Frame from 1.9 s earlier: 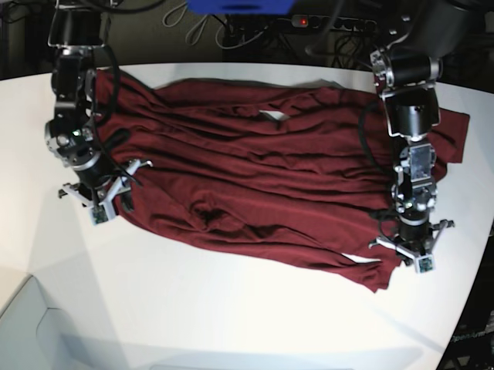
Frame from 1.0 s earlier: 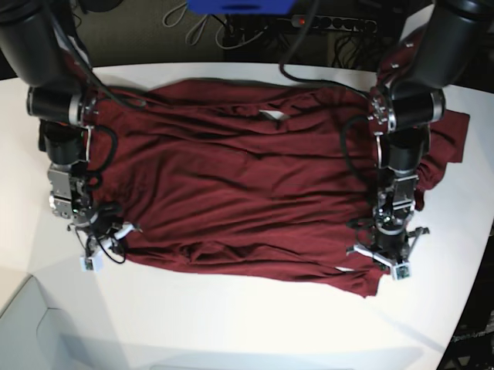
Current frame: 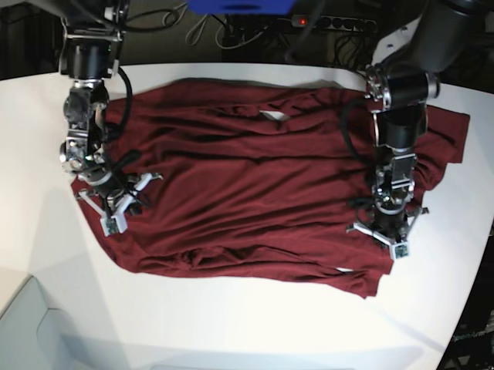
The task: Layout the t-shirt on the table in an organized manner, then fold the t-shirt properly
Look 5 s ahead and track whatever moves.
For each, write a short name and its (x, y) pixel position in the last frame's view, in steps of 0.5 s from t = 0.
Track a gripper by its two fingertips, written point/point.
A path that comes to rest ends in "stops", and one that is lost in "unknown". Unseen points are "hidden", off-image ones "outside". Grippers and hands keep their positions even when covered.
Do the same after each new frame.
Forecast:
dark red t-shirt: (259, 182) (258, 182) (258, 183) (258, 183) (258, 187) (258, 188) (258, 193) stops
robot's left gripper: (384, 244)/(380, 245) (393, 252)/(389, 252) (414, 289)/(410, 290) (402, 255)/(398, 256) (394, 214)/(389, 214) (395, 204)/(391, 204) (395, 224)/(391, 224) (398, 253)/(394, 253) (379, 264)/(375, 265) (367, 265)/(363, 265) (374, 306)/(370, 306)
robot's right gripper: (139, 216)/(138, 216) (129, 237)/(128, 237) (112, 248)/(111, 248) (110, 178)/(109, 179) (92, 200)/(91, 200) (112, 162)/(110, 162) (90, 179)/(89, 179) (81, 197)/(79, 197) (105, 219)/(104, 219) (109, 207)/(108, 208) (146, 250)/(145, 251)

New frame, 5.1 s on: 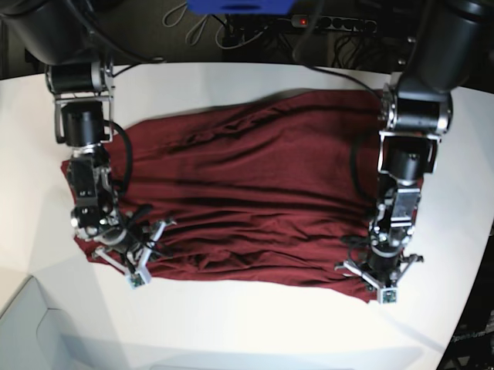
dark red t-shirt: (256, 193) (256, 193) (253, 195) (250, 196) (245, 196) (241, 196) (238, 194) stops
robot's left gripper: (372, 295)/(368, 295) (371, 233)/(367, 233) (384, 185)/(380, 186) (390, 184)/(386, 185) (400, 195)/(397, 196) (402, 210)/(399, 212) (404, 217)/(401, 218) (404, 225)/(401, 226) (413, 138)/(409, 138) (416, 124)/(412, 124) (414, 113)/(410, 114)
robot's right gripper: (154, 254)/(153, 254) (182, 247)/(181, 247) (134, 268)/(133, 268) (126, 294)/(125, 294) (122, 211)/(121, 212) (110, 160)/(109, 160) (98, 144)/(96, 144) (96, 156)/(95, 156) (108, 148)/(107, 148) (133, 132)/(132, 132) (152, 120)/(151, 120)

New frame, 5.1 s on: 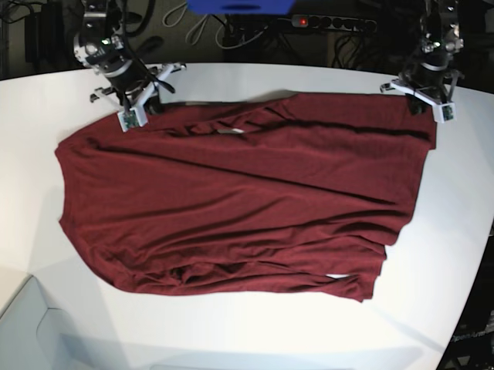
dark red t-shirt: (239, 191) (239, 191) (239, 191) (236, 190) (231, 187) (229, 183) stops
robot's left gripper: (414, 113)/(410, 114) (416, 114)/(413, 115) (417, 116)/(413, 117) (416, 116)/(412, 117) (415, 116)/(412, 117) (412, 116)/(408, 116) (411, 113)/(407, 114) (416, 99)/(397, 101) (419, 102)/(395, 104) (420, 104)/(396, 107) (411, 107)/(409, 107)
robot's right gripper: (158, 112)/(157, 113) (151, 91)/(150, 91) (152, 120)/(151, 120) (153, 108)/(152, 109) (130, 100)/(129, 100) (119, 94)/(118, 95) (122, 101)/(121, 101) (132, 99)/(131, 99) (138, 94)/(127, 98) (139, 94)/(127, 98) (149, 91)/(126, 99)

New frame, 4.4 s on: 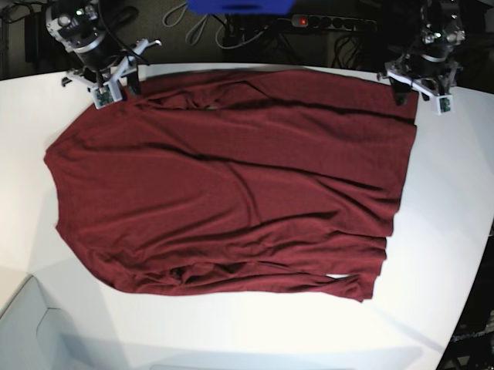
robot's left gripper: (420, 102)/(397, 105) (410, 107)/(409, 107) (410, 107)/(409, 107) (409, 107)/(408, 107) (405, 101)/(404, 101) (403, 97)/(402, 97) (400, 83)/(399, 83) (396, 73)/(395, 73) (399, 72)/(398, 72) (414, 96)/(413, 96) (415, 115)/(414, 115)
robot's right gripper: (139, 94)/(127, 99) (144, 92)/(128, 98) (168, 84)/(141, 95) (160, 85)/(152, 88) (136, 94)/(133, 94) (132, 86)/(130, 87) (130, 91)/(128, 91) (130, 93)/(127, 93) (129, 96)/(127, 96) (115, 94)/(113, 95) (118, 97)/(116, 98)

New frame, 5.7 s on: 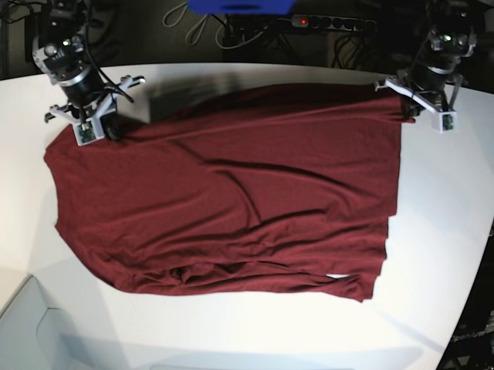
robot's left gripper: (406, 117)/(405, 117) (399, 117)/(397, 117) (395, 103)/(393, 103) (388, 91)/(371, 92) (407, 104)/(382, 105) (405, 96)/(373, 99) (394, 96)/(364, 98) (380, 100)/(378, 100) (416, 113)/(414, 113) (419, 120)/(417, 121) (422, 147)/(420, 147)
robot's right gripper: (116, 137)/(114, 138) (118, 134)/(115, 135) (116, 139)/(113, 139) (116, 138)/(113, 139) (116, 138)/(113, 138) (116, 137)/(114, 138) (116, 137)/(114, 138) (116, 137)/(114, 138) (139, 114)/(137, 115) (139, 103)/(137, 104) (136, 132)/(133, 133)

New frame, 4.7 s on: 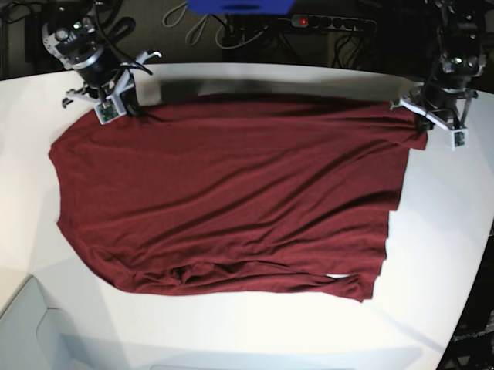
dark red t-shirt: (228, 192) (226, 201) (224, 209) stops
robot's left gripper: (420, 128)/(418, 129) (421, 158)/(419, 158) (409, 178)/(407, 179) (404, 186)/(402, 186) (404, 192)/(402, 193) (399, 194)/(382, 197) (422, 193)/(402, 198) (419, 176)/(388, 186) (405, 170)/(377, 177) (391, 174)/(387, 175) (401, 178)/(399, 178)
robot's right gripper: (137, 112)/(135, 113) (135, 143)/(132, 144) (135, 160)/(132, 161) (135, 170)/(133, 171) (135, 181)/(132, 182) (135, 176)/(125, 180) (134, 165)/(112, 175) (136, 151)/(115, 161) (137, 146)/(115, 156) (124, 135)/(100, 144) (123, 138)/(99, 146)

